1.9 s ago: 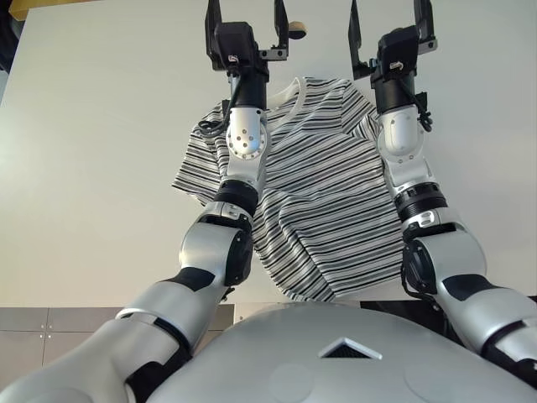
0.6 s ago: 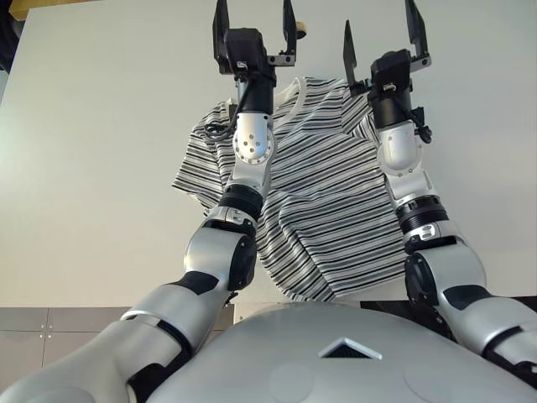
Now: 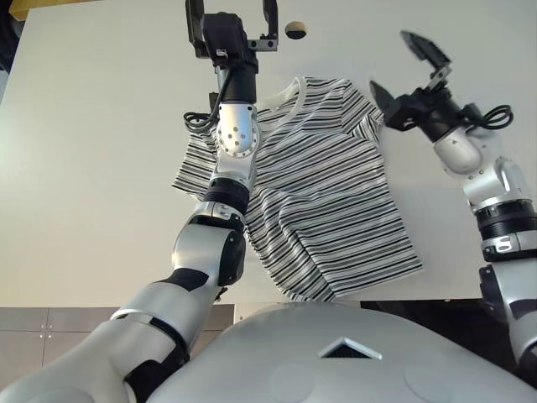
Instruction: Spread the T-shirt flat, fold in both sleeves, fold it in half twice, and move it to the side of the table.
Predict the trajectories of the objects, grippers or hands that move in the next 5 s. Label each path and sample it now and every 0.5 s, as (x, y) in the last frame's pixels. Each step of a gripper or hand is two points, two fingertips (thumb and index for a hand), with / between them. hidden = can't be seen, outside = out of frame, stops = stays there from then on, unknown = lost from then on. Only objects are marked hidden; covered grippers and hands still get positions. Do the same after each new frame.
black and white striped T-shirt: (304, 185) (304, 185) (354, 174) (361, 174) (345, 171) (335, 170) stops
left gripper: (196, 0)/(268, 0) (209, 0)/(281, 0) (163, 0)/(250, 0) (274, 64)/(283, 111) (223, 24)/(244, 67) (186, 41)/(206, 81) (202, 84)/(207, 124) (230, 93)/(225, 130) (233, 106)/(227, 128) (237, 107)/(232, 119) (255, 94)/(250, 105)
right gripper: (371, 81)/(401, 31) (373, 119)/(380, 80) (447, 123)/(466, 80) (466, 18)/(527, 0) (413, 68)/(457, 30) (377, 99)/(410, 48) (373, 106)/(405, 58) (373, 113)/(405, 66) (372, 113)/(405, 66) (373, 115)/(407, 68) (377, 117)/(412, 71)

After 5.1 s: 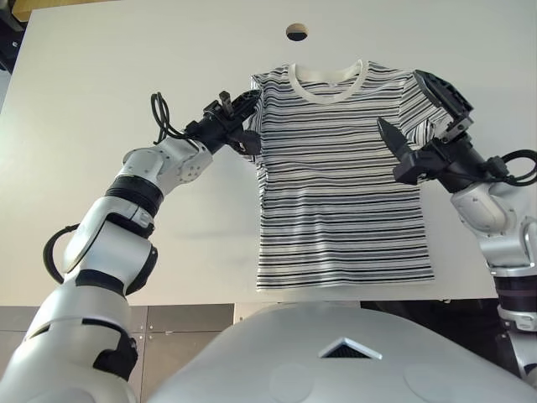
left gripper: (262, 90)/(257, 102) (299, 82)/(297, 97) (258, 0)/(279, 32) (235, 9)/(260, 39) (225, 18)/(252, 46) (234, 26)/(259, 53) (239, 31)/(264, 57) (240, 36)/(263, 62) (239, 42)/(262, 68) (239, 49)/(260, 75) (238, 151)/(246, 178)
right gripper: (378, 117)/(414, 71) (383, 118)/(417, 75) (481, 25)/(529, 0) (456, 84)/(482, 50) (439, 120)/(451, 86) (433, 122)/(440, 101) (433, 118)/(437, 105) (419, 115)/(422, 102) (392, 115)/(396, 100) (365, 114)/(371, 97) (421, 170)/(434, 144)

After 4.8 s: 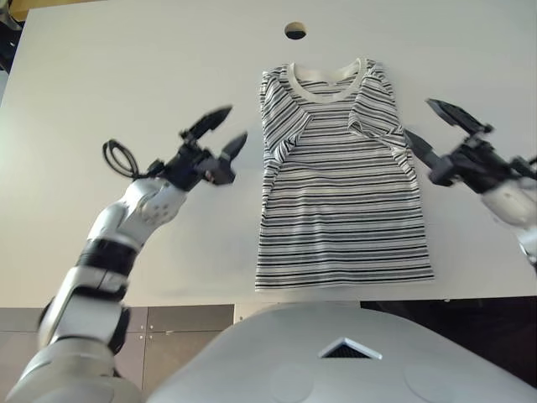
black and white striped T-shirt: (339, 177) (339, 180) (339, 180) (338, 180) (336, 180) (339, 141) (336, 114) (331, 115) (328, 116) (331, 121) (300, 166)
left gripper: (232, 106)/(248, 132) (248, 219)/(243, 248) (274, 249)/(264, 276) (271, 256)/(264, 272) (268, 264)/(264, 269) (266, 156)/(264, 163) (262, 80)/(262, 87) (262, 69)/(265, 77) (179, 57)/(192, 74) (181, 49)/(205, 63) (189, 42)/(216, 54)
right gripper: (404, 128)/(426, 101) (446, 232)/(446, 209) (417, 261)/(405, 237) (412, 265)/(403, 250) (406, 269)/(400, 263) (417, 139)/(419, 130) (412, 73)/(416, 63) (396, 64)/(411, 46) (399, 138)/(409, 114) (400, 164)/(400, 142) (303, 237)/(294, 222)
human hand: outside outside outside outside (530, 379)/(501, 366) (516, 347)/(490, 336) (510, 334)/(486, 323) stops

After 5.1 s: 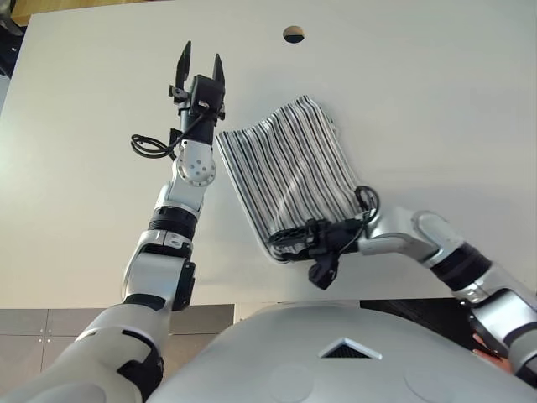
black and white striped T-shirt: (292, 176) (301, 181) (309, 185) (313, 187) (313, 187) (313, 187) (313, 187) (306, 206) (305, 181) (305, 163) (304, 155)
left gripper: (190, 40)/(217, 53) (177, 34)/(207, 48) (165, 28)/(196, 43) (195, 111)/(214, 132) (245, 205)/(245, 233) (280, 228)/(269, 259) (276, 242)/(269, 256) (272, 273)/(265, 281) (264, 184)/(264, 196) (261, 130)/(268, 149) (223, 92)/(239, 115)
right gripper: (279, 255)/(268, 241) (304, 216)/(299, 198) (328, 177)/(330, 156) (368, 201)/(372, 174) (390, 242)/(389, 211) (366, 247)/(356, 215) (362, 242)/(354, 231) (362, 258)/(356, 249) (364, 208)/(365, 196) (352, 148)/(365, 127) (319, 123)/(337, 92)

